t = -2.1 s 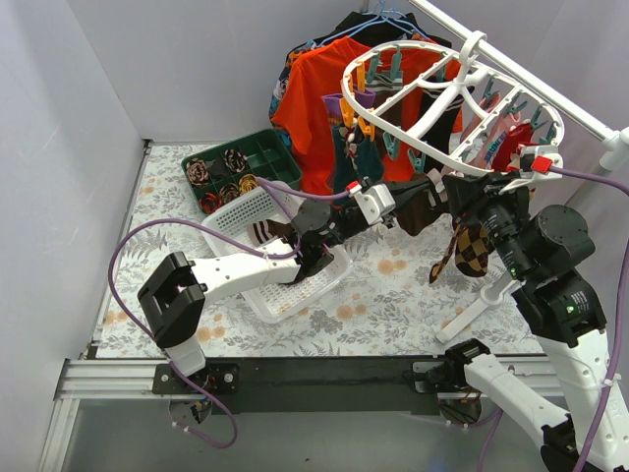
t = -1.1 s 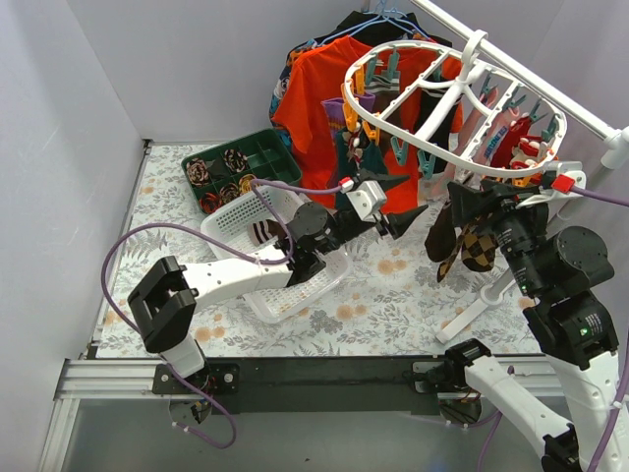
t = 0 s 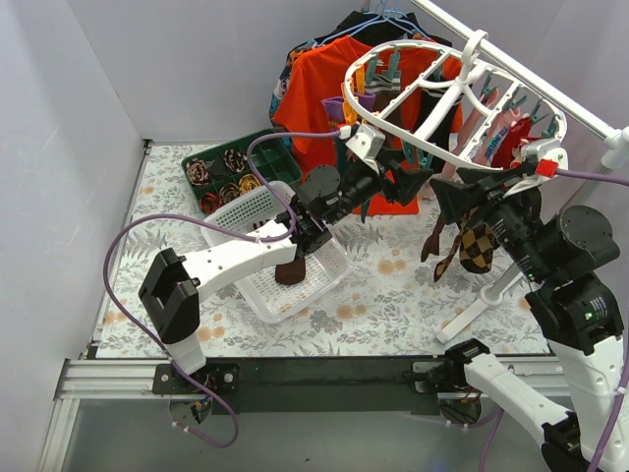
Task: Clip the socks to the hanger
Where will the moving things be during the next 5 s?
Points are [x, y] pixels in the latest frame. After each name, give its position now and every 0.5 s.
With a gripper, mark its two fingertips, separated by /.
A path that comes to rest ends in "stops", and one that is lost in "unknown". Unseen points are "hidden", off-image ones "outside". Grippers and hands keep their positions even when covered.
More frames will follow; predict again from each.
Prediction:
brown sock with striped cuff: [443, 220] [440, 216] [451, 219] [455, 215] [462, 216] stops
robot's left gripper: [412, 153]/[432, 168] [419, 159]/[429, 169] [426, 168]/[436, 180] [432, 174]/[442, 186] [432, 178]/[442, 191] [417, 189]/[429, 207] [438, 171]/[451, 189] [445, 169]/[454, 181] [447, 170]/[449, 173] stops
robot's right gripper: [429, 176]/[454, 166] [425, 171]/[441, 167] [440, 163]/[454, 162] [441, 163]/[455, 164] [453, 157]/[457, 157] [458, 159]/[458, 159] [459, 159]/[459, 159] [456, 160]/[456, 160] [450, 161]/[457, 161] [435, 166]/[461, 163] [427, 164]/[449, 162]

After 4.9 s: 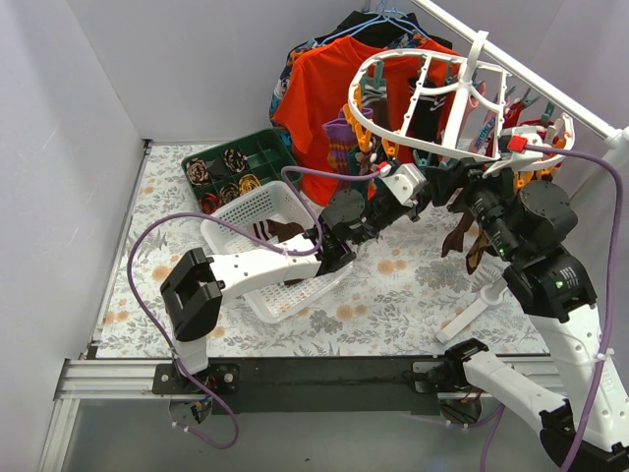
brown sock with striped cuff: [283, 247] [283, 247] [283, 247] [283, 247] [283, 247] [283, 247] [283, 247] [283, 247] [286, 246] [280, 220] [329, 211]
robot's left gripper: [445, 172]/[447, 175] [445, 175]/[447, 178] [441, 179]/[446, 184] [436, 181]/[446, 194] [395, 197]/[412, 213] [301, 220]/[321, 218] [254, 239]/[267, 233] [252, 242]/[260, 237] [255, 239]/[255, 239] [261, 188]/[261, 188] [318, 166]/[318, 166]
robot's right gripper: [426, 166]/[452, 163] [433, 162]/[447, 161] [435, 163]/[447, 162] stops

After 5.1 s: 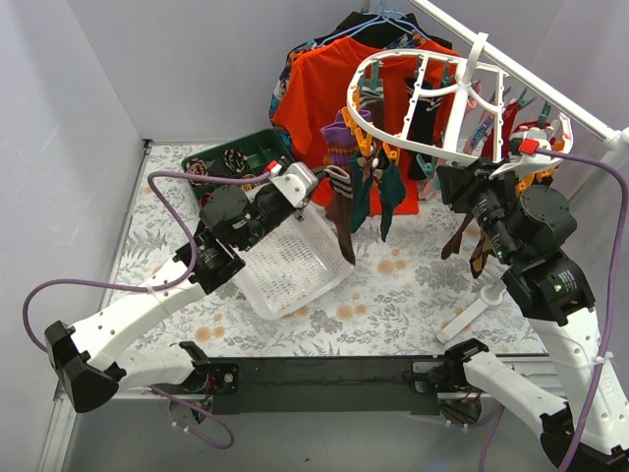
brown sock with striped cuff: [464, 217] [461, 219] [461, 222] [457, 223] [458, 224] [459, 224] [463, 223] [460, 224] [456, 225] [449, 223] [441, 221]
brown sock with striped cuff: [341, 210] [379, 233] [414, 231] [408, 220] [413, 215] [414, 220] [421, 222] [425, 217] [426, 214] [424, 211] [413, 211]
robot's left gripper: [327, 168]/[327, 168] [390, 199]/[390, 199] [413, 189]/[413, 189] [419, 180]/[419, 180] [423, 176]/[423, 176] [425, 177]/[425, 177] [407, 172]/[422, 197] [271, 201]/[300, 215] [198, 241]/[224, 239] [198, 248]/[225, 244] [195, 248]/[223, 244]
robot's right gripper: [438, 165]/[449, 165] [435, 167]/[446, 166] [432, 168]/[442, 167] [430, 169]/[441, 168] [429, 171]/[440, 169] [428, 173]/[447, 171] [447, 189]/[479, 181] [481, 239]/[528, 231] [485, 242]/[531, 247] [486, 245]/[532, 251] [487, 246]/[533, 253]

